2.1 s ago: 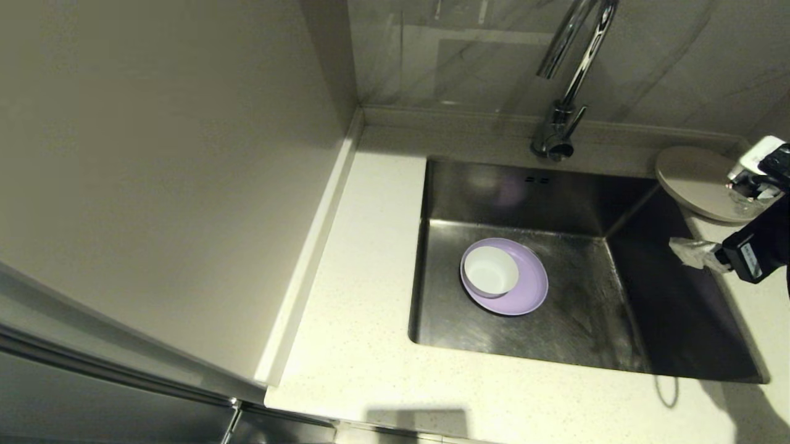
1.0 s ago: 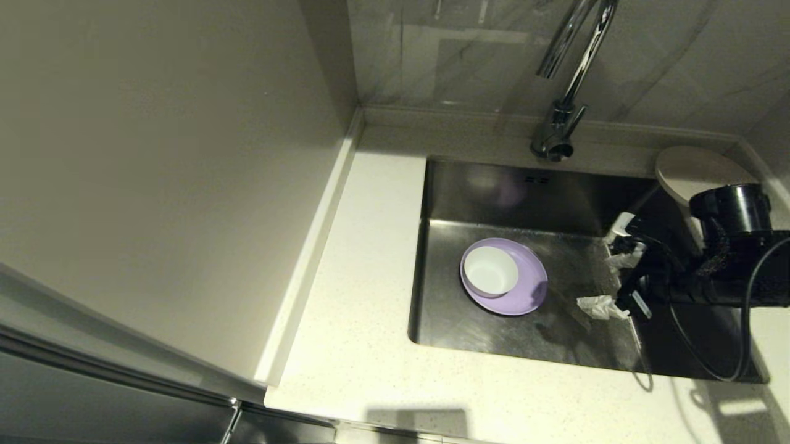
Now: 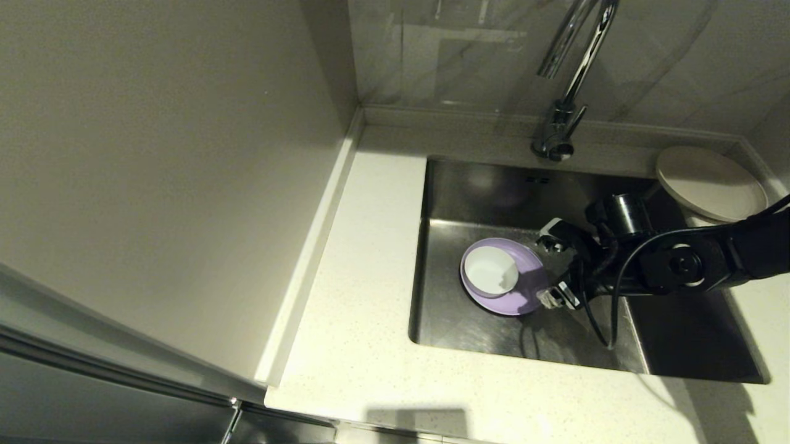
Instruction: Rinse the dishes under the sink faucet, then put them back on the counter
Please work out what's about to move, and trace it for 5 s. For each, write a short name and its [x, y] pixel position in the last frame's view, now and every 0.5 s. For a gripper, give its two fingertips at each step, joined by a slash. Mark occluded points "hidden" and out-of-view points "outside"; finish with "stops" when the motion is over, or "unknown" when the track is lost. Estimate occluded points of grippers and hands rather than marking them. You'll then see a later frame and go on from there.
white bowl: [490, 271] [490, 271] [490, 271] [490, 271] [490, 271] [490, 271] [490, 271] [490, 271] [491, 276] [498, 277] [517, 264]
robot's right gripper: [542, 294]/[577, 264] [543, 285]/[576, 256] [528, 291]/[563, 271] [485, 260]/[528, 261] [501, 260]/[542, 254] [501, 274]/[540, 266] [498, 277]/[536, 268] [497, 279]/[535, 270] [503, 279]/[526, 273] [517, 278]/[518, 278] [539, 257]/[540, 257]

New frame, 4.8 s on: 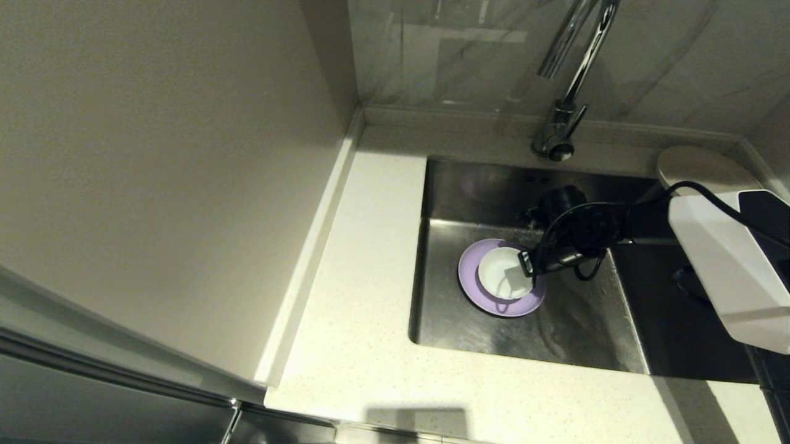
white bowl: [506, 274] [533, 249] [610, 199] [706, 105] [752, 70] [749, 97] [745, 124] [736, 126] [727, 126] [723, 135] [719, 144]
robot's right gripper: [528, 267]/[529, 267] [558, 243]/[559, 243] [639, 203]/[640, 202] [757, 93]/[759, 93] outside outside outside [763, 138]/[765, 138] [768, 132]/[769, 132] [759, 148]/[761, 148] [753, 155]/[755, 155]

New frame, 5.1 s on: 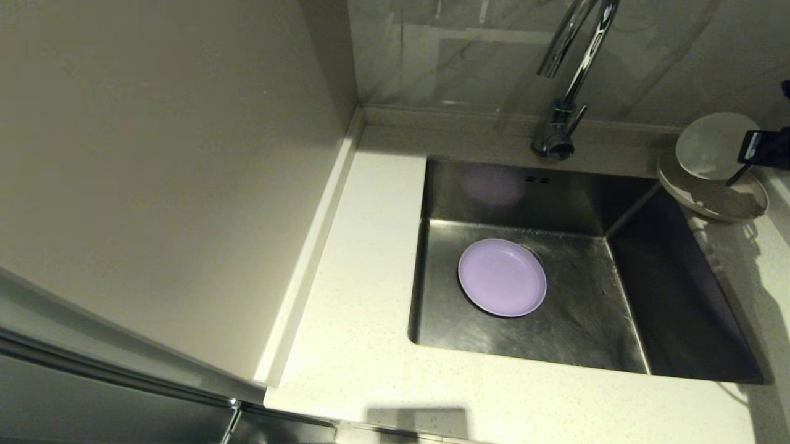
white bowl: [718, 147] [710, 157] [707, 165] stops
robot's right gripper: [754, 151]/[756, 151] [746, 149]/[762, 151] [732, 145]/[779, 149] [692, 135]/[746, 136] [615, 240]/[662, 225] [596, 280]/[630, 266] [589, 274]/[590, 274] [568, 270]/[569, 270] [557, 280]/[560, 279] [536, 285]/[558, 275] [515, 271]/[546, 265]

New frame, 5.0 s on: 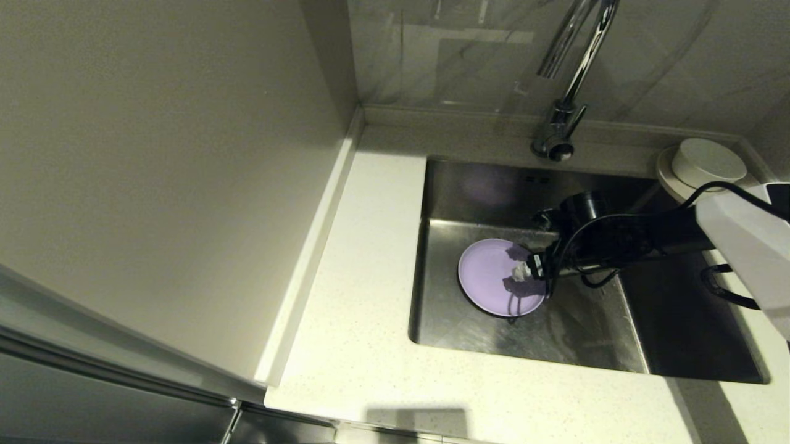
purple plate: [501, 277] [501, 277] [502, 277] [502, 277] [503, 275] [534, 268] [568, 259] [612, 224] [659, 166] [693, 153] [732, 164]
robot's right gripper: [515, 271]/[546, 265] [512, 262]/[546, 255] [516, 272]/[550, 265] [524, 274]/[544, 269] [536, 268]/[537, 267] [562, 254]/[563, 254] [614, 245]/[615, 245] [667, 217]/[668, 217] [749, 129]/[751, 129] outside outside

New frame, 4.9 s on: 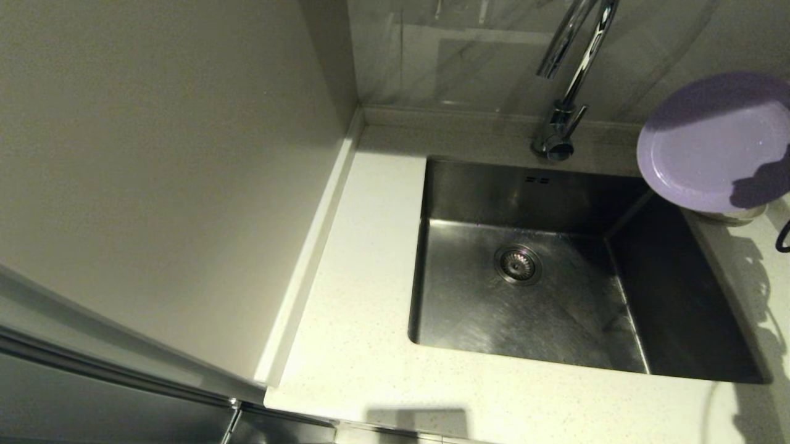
purple plate: [723, 142] [785, 296] [789, 327] [789, 371] [789, 397] stops
robot's right gripper: outside outside outside outside outside outside outside [769, 180]/[771, 180] [764, 167]/[765, 168] outside outside

